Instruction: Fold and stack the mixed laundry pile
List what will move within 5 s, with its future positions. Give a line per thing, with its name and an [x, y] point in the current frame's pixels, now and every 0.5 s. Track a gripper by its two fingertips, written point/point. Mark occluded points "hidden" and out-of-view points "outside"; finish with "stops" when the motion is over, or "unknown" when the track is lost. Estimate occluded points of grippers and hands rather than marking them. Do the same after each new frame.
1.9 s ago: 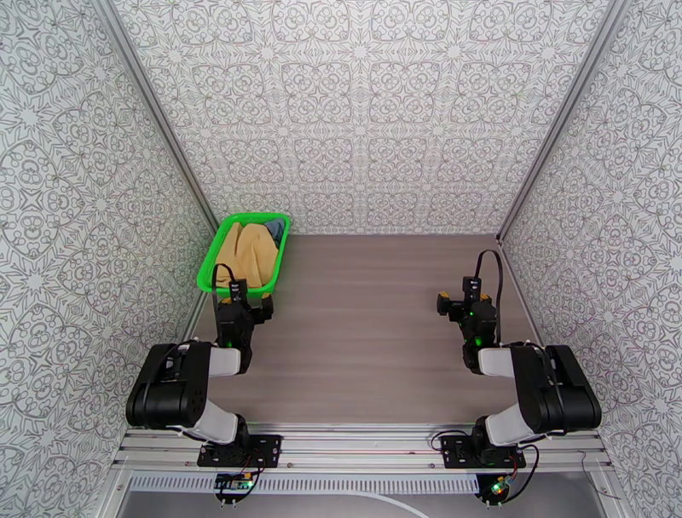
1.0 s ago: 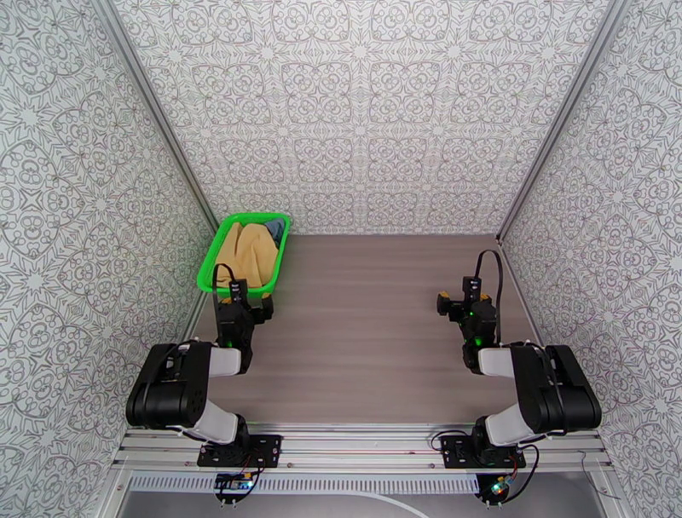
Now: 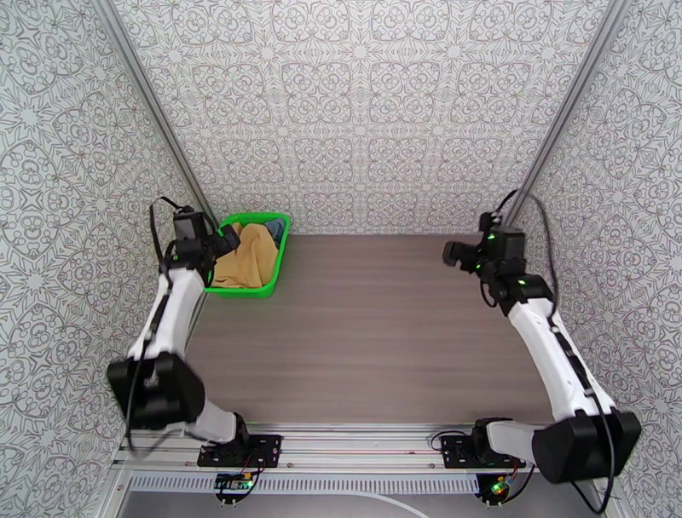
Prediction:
tan cloth: [247, 257] [247, 257] [249, 258] [258, 257] [280, 260] [351, 280] [394, 294] [393, 299] [388, 302] [383, 305] [382, 307]
left gripper: [202, 241]/[233, 229] [226, 262]/[249, 257] [244, 267]/[251, 264] [251, 224]/[257, 222] [269, 194]/[274, 192] [329, 211]/[333, 211] [370, 226]/[374, 226] [368, 236]/[376, 232] [346, 241]/[364, 230] [324, 246]/[351, 228] [323, 274]/[347, 266]
right gripper: [445, 250]/[477, 255] [436, 266]/[466, 271] [432, 268]/[462, 274] [434, 267]/[464, 272] [436, 266]/[466, 271] [435, 268]/[465, 274] [426, 293]/[455, 293] [409, 321]/[433, 314] [399, 304]/[414, 298] [389, 287]/[395, 283] [385, 280]/[388, 277]

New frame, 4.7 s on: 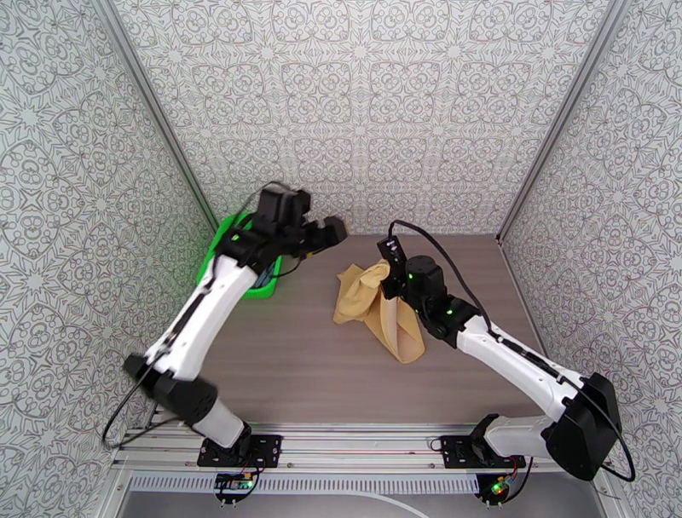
tan cloth: [380, 306] [382, 308] [385, 309] [388, 310] [392, 309] [400, 306] [362, 284] [369, 239] [376, 278] [372, 327] [369, 323]
left gripper: [315, 248]/[346, 227] [327, 292]/[347, 292] [337, 320]/[348, 332] [343, 325]/[350, 333] [345, 321]/[349, 325] [330, 277]/[334, 281] [297, 237]/[302, 241] [305, 215]/[308, 219] [309, 244]/[313, 248] [314, 285]/[318, 287] [315, 275]/[333, 274]
right gripper: [385, 280]/[388, 277] [385, 280]/[389, 277] [387, 281]/[391, 278] [392, 282]/[395, 278] [399, 283]/[402, 279] [415, 284]/[418, 279] [424, 257]/[428, 253] [417, 225]/[422, 220] [429, 259]/[433, 255] [407, 281]/[411, 278] [401, 271]/[417, 272]

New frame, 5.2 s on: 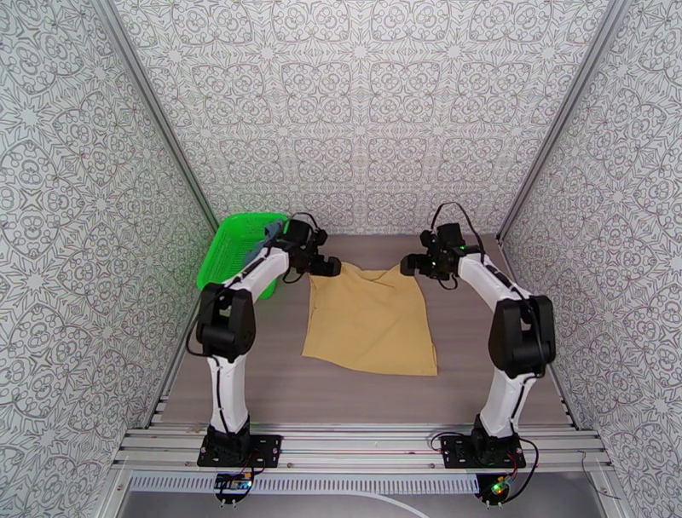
left gripper: [313, 271]/[339, 268] [309, 299]/[332, 299] [306, 327]/[324, 331] [303, 351]/[319, 354] [308, 354]/[315, 350] [310, 342]/[315, 339] [314, 337]/[321, 334] [308, 341]/[319, 334] [304, 345]/[317, 335] [301, 344]/[313, 336] [300, 339]/[309, 332]
right gripper: [403, 266]/[426, 270] [400, 282]/[424, 285] [397, 298]/[422, 300] [394, 311]/[419, 313] [392, 313]/[418, 314] [392, 321]/[417, 321] [392, 322]/[417, 322] [391, 324]/[416, 323] [391, 325]/[416, 324] [390, 326]/[415, 325] [389, 330]/[414, 328]

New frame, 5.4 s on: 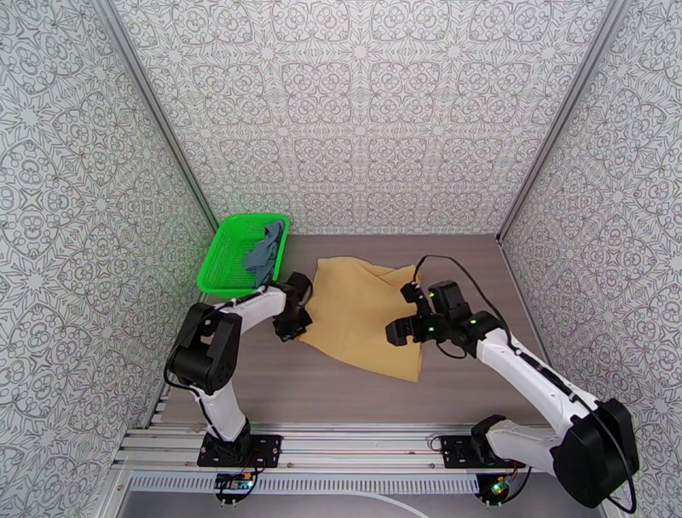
tan cloth: [363, 317] [345, 316] [344, 315] [344, 314] [329, 311] [313, 307] [349, 254] [361, 244] [360, 304] [360, 314] [359, 303]
left gripper: [298, 335]/[305, 329] [278, 313]/[284, 307] [277, 314]/[283, 309] [277, 314]/[283, 309] [267, 281]/[272, 277] [257, 248]/[261, 245] [287, 217]/[291, 213] [298, 252]/[303, 248] [297, 332]/[302, 327] [290, 330]/[296, 324] [295, 294]/[300, 289]
right gripper: [388, 334]/[412, 330] [361, 389]/[380, 377] [357, 394]/[370, 386] [358, 388]/[363, 386] [371, 337]/[376, 334] [384, 286]/[388, 282] [405, 221]/[409, 217] [406, 254]/[410, 251] [399, 342]/[403, 340] [400, 336]/[404, 334] [404, 293]/[409, 291]

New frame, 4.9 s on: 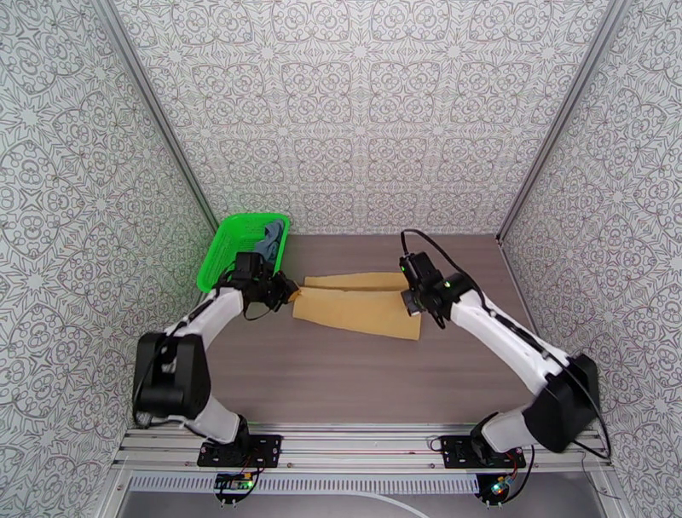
left gripper: [293, 296]/[298, 291] [299, 287]/[307, 279] [298, 286]/[314, 264] [295, 271]/[315, 247] [285, 274]/[310, 255] [272, 284]/[301, 275] [276, 289]/[302, 283] [285, 290]/[309, 287] [294, 292]/[316, 290] [310, 294]/[320, 294] [321, 298]/[326, 298]
right gripper: [405, 296]/[409, 294] [402, 283]/[407, 282] [400, 279]/[408, 278] [400, 274]/[418, 274] [390, 282]/[412, 289] [376, 291]/[398, 304] [373, 292]/[395, 304] [373, 293]/[395, 305] [373, 294]/[395, 306] [373, 294]/[395, 306] [371, 300]/[390, 309]

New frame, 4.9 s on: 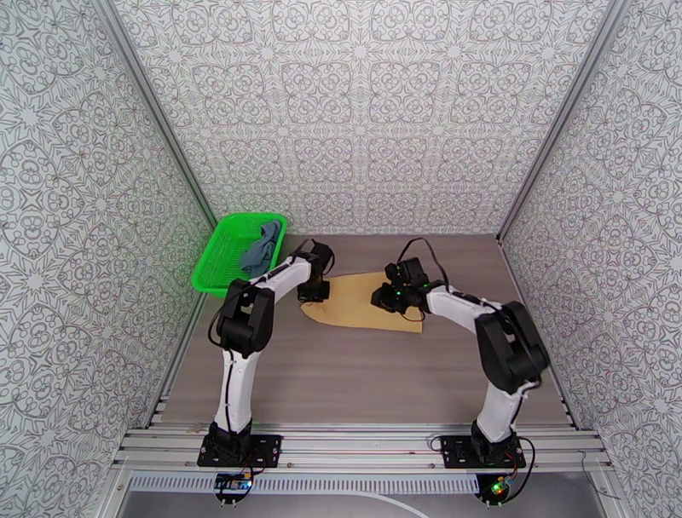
tan cloth: [364, 301] [373, 303] [372, 303] [370, 303] [377, 304] [377, 304] [384, 304] stops
left gripper: [319, 298]/[324, 298] [329, 295]/[334, 295] [336, 289]/[342, 289] [334, 290]/[339, 290] [355, 288]/[360, 288] [374, 295]/[379, 295] [379, 296]/[384, 296] [381, 297]/[395, 294] [384, 292]/[412, 285] [391, 270]/[420, 261] [372, 259]/[402, 249]
right gripper: [373, 297]/[393, 307] [365, 307]/[382, 314] [362, 306]/[378, 312] [372, 293]/[390, 300] [392, 319]/[408, 324] [390, 318]/[406, 323] [409, 309]/[423, 314] [417, 312]/[429, 316] [418, 320]/[428, 323] [416, 314]/[431, 320] [407, 306]/[432, 319]

